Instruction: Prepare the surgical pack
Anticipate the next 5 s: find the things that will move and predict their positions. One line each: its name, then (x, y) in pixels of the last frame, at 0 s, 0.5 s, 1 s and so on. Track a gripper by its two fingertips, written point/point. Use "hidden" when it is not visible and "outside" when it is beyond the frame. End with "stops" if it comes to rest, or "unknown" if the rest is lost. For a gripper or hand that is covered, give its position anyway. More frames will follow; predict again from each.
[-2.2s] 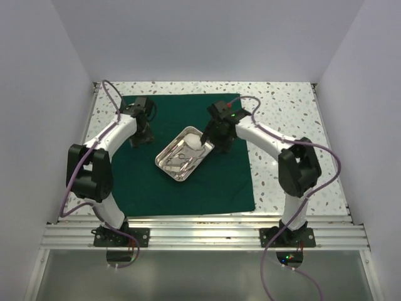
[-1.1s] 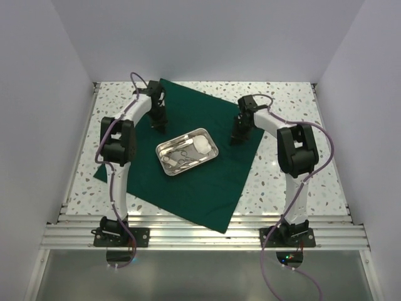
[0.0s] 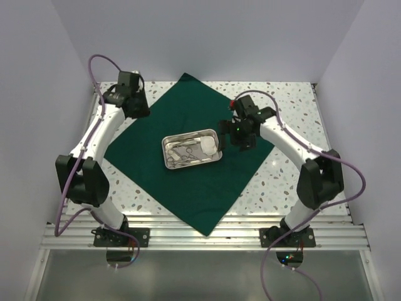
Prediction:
dark green surgical drape: (193, 152) (193, 152) (193, 152) (193, 152) (193, 152) (193, 152) (193, 152) (193, 152) (193, 152) (193, 151) (190, 141)
robot's left gripper: (144, 115)/(149, 114) (131, 139)/(136, 137) (129, 151)/(134, 148) (129, 155)/(134, 153) (130, 157)/(135, 155) (132, 158)/(136, 156) (133, 159)/(138, 157) (135, 161)/(140, 159) (136, 162)/(140, 160) (136, 162)/(140, 160) (131, 152)/(136, 150)
robot's right gripper: (219, 151)/(239, 150) (207, 218)/(222, 203) (207, 235)/(214, 222) (206, 241)/(212, 229) (207, 227)/(209, 222) (204, 230)/(208, 222) (203, 237)/(212, 225) (214, 223)/(230, 219) (207, 224)/(220, 224) (206, 216)/(209, 217) (198, 174)/(198, 174)

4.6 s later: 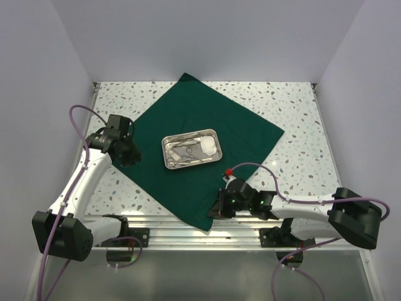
dark green surgical drape: (193, 150) (190, 140) (189, 135) (188, 131) stops
robot's left gripper: (135, 162)/(140, 160) (130, 149)/(135, 146) (132, 147)/(137, 145) (136, 138)/(141, 137) (137, 137)/(142, 136) (138, 137)/(143, 135) (141, 135)/(146, 133) (143, 132)/(150, 130) (96, 153)/(114, 141) (101, 155)/(115, 145) (100, 158)/(115, 149)
robot's right gripper: (207, 216)/(207, 216) (200, 159)/(200, 159) (186, 127)/(187, 127) (191, 119)/(191, 119) (191, 118)/(192, 118) (192, 116)/(193, 117) (193, 104)/(200, 111) (221, 108)/(229, 112) (229, 135)/(235, 137) (222, 137)/(228, 138) (222, 137)/(228, 138)

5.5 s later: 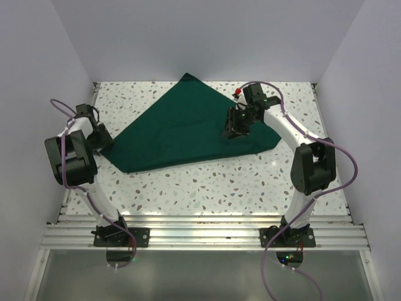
dark green surgical drape: (189, 130) (190, 129) (192, 129) (196, 127) (204, 125) stops
robot's left gripper: (100, 154)/(112, 148) (109, 145)/(109, 145) (123, 133)/(123, 133) (137, 109)/(137, 109) (186, 102)/(186, 102) (202, 114)/(202, 114) (210, 120)/(210, 120) (203, 124)/(213, 120) (184, 116)/(195, 114) (167, 130)/(178, 129) (159, 126)/(170, 125)
robot's right gripper: (222, 137)/(228, 138) (224, 138)/(229, 139) (235, 144)/(239, 145) (242, 144)/(245, 144) (242, 147)/(244, 147) (241, 147)/(244, 148) (241, 147)/(244, 148) (241, 145)/(244, 146) (262, 119)/(277, 127) (275, 125)/(288, 132) (279, 130)/(279, 130)

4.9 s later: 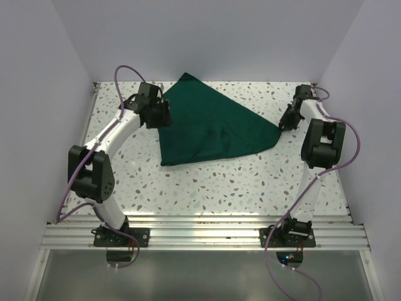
dark green surgical drape: (206, 125) (204, 124) (193, 123) stops
robot's left gripper: (160, 126)/(172, 125) (149, 128)/(159, 125) (151, 140)/(156, 138) (154, 146)/(159, 144) (154, 148)/(159, 146) (138, 139)/(145, 137) (169, 120)/(169, 120) (184, 140)/(184, 140) (168, 148)/(168, 148) (167, 117)/(167, 117) (165, 120)/(165, 120)
robot's right gripper: (279, 130)/(281, 130) (263, 114)/(263, 114) (200, 99)/(200, 99) (176, 120)/(176, 120) (170, 131)/(170, 131) (160, 142)/(170, 143) (206, 101)/(206, 101) (204, 115)/(204, 115) (205, 118)/(206, 118) (205, 108)/(205, 108) (208, 115)/(208, 116)

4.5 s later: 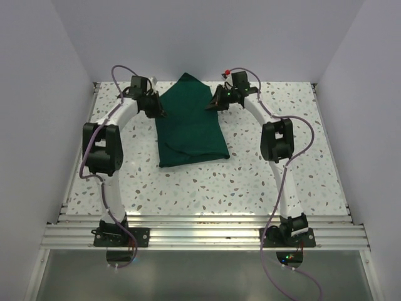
dark green surgical drape: (190, 124) (190, 124) (192, 136) stops
robot's left gripper: (166, 116)/(166, 116) (165, 120)/(165, 120) (165, 134)/(165, 134) (165, 127)/(165, 127) (166, 123)/(166, 123) (159, 120)/(163, 117) (151, 116)/(158, 112) (153, 112)/(160, 109) (160, 111)/(166, 108) (170, 112)/(170, 112) (168, 105)/(168, 105)
robot's right gripper: (206, 109)/(206, 109) (208, 116)/(208, 116) (213, 130)/(213, 130) (213, 122)/(213, 122) (210, 120)/(210, 121) (213, 106)/(216, 109) (210, 104)/(216, 109) (204, 104)/(209, 108) (203, 106)/(206, 108) (204, 106)/(205, 108) (205, 104)/(205, 104)

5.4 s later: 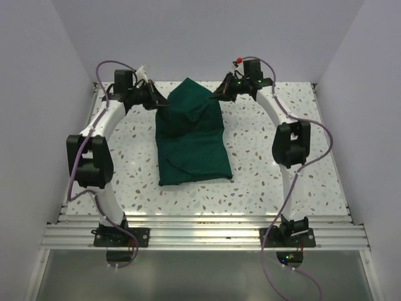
dark green surgical drape: (192, 136) (194, 157) (194, 169) (193, 171) (193, 171) (193, 171) (193, 171) (193, 171) (193, 172) (193, 174) (193, 177)
robot's left gripper: (170, 104)/(170, 104) (171, 136)/(171, 136) (171, 166)/(171, 166) (166, 169)/(173, 167) (167, 146)/(175, 144) (169, 147)/(177, 145) (168, 154)/(172, 154) (178, 188)/(178, 188) (172, 189)/(172, 189) (155, 179)/(166, 176) (144, 175)/(155, 171)
robot's right gripper: (210, 98)/(210, 98) (220, 129)/(220, 129) (224, 155)/(225, 155) (225, 162)/(233, 164) (202, 133)/(212, 134) (196, 142)/(206, 142) (192, 142)/(195, 143) (198, 149)/(198, 149) (205, 189)/(205, 189) (208, 197)/(208, 197) (203, 202)/(203, 202)

